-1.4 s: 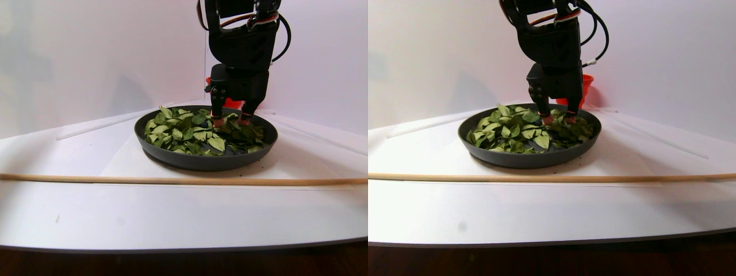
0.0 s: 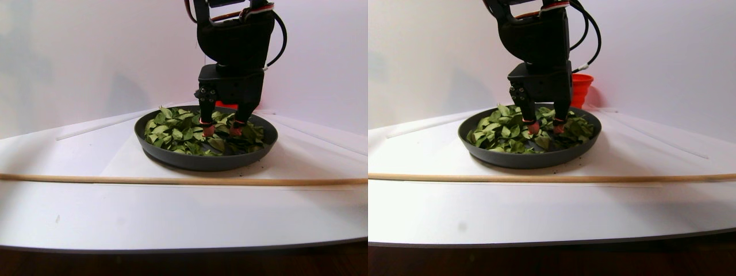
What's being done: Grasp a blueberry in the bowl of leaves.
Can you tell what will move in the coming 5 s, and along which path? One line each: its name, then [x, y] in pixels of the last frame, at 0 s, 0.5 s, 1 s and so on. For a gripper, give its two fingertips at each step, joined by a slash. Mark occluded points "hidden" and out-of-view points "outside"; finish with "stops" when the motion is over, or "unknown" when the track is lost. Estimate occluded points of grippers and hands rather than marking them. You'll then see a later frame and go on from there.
black gripper with red fingertips: [208, 136]/[236, 136] [214, 139]/[240, 139] [217, 141]/[243, 141] [216, 139]/[243, 139] [216, 134]/[243, 135] [222, 131]/[249, 132] [223, 133]/[251, 134] [224, 136]/[251, 137] [226, 140]/[251, 141] stops

